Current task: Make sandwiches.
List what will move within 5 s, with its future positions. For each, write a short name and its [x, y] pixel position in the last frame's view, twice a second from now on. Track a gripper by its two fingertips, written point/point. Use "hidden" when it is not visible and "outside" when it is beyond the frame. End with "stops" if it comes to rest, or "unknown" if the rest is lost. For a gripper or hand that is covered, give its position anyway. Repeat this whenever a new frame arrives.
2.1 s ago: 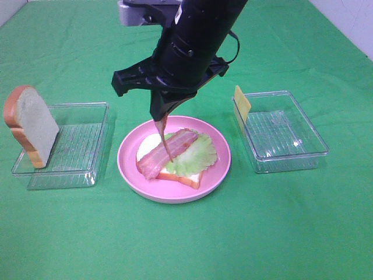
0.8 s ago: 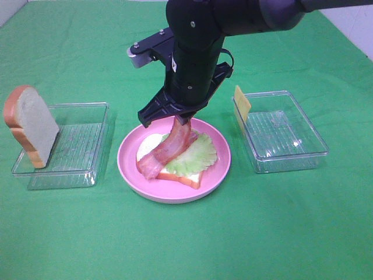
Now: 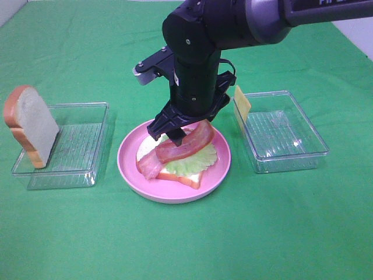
yellow cheese slice: [241, 108] [241, 108] [241, 108] [241, 108] [241, 108] [241, 108] [241, 108] [242, 108] [249, 89] [222, 76] [168, 112]
right gripper: [179, 145]/[212, 120] [187, 129]/[231, 96] [211, 85]/[262, 56] [233, 75]/[286, 60] [225, 99]/[272, 90] [219, 111]/[263, 104] [227, 108]/[258, 103] [241, 106]/[245, 104] [247, 85]/[251, 82] [221, 71]/[226, 68] [166, 106]/[171, 103]

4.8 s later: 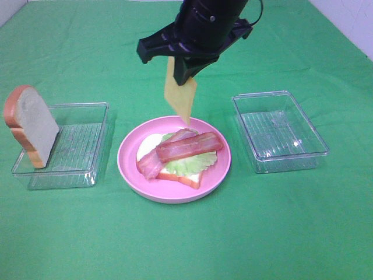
yellow cheese slice: [180, 91] [152, 140] [160, 152] [172, 149] [175, 151] [178, 152] stops
right gripper: [180, 85]/[184, 82] [150, 136]/[154, 133] [166, 145]/[170, 141] [182, 137]/[186, 132] [189, 124]/[212, 107] [197, 112]/[238, 81] [229, 72]/[288, 35] [318, 109]/[351, 88] outside outside outside

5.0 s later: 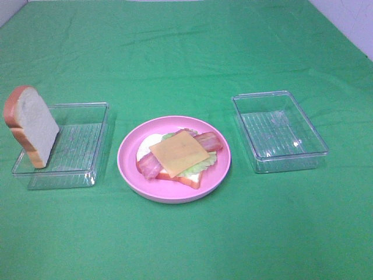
white bread slice: [31, 126] [31, 126] [31, 126] [31, 126] [31, 126] [31, 126] [31, 126] [31, 126] [32, 126] [37, 119] [67, 91]
left gripper: outside outside outside outside outside outside outside [37, 97]/[0, 99] [46, 112]/[5, 114] [41, 103]/[22, 103] [69, 73]/[50, 72]

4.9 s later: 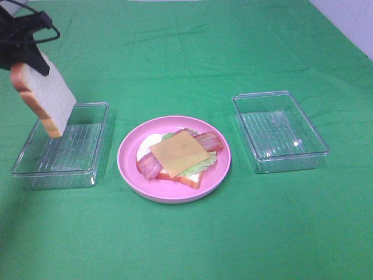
white bread slice: [44, 93] [132, 85] [179, 106] [190, 136] [178, 143] [173, 149] stops
left gripper: [46, 75]/[26, 75] [133, 65]/[114, 65] [180, 86]/[162, 87] [192, 115]/[174, 116] [189, 117]/[151, 121] [175, 102]/[127, 102] [131, 53]/[77, 43] [66, 10]/[12, 0] outside outside outside

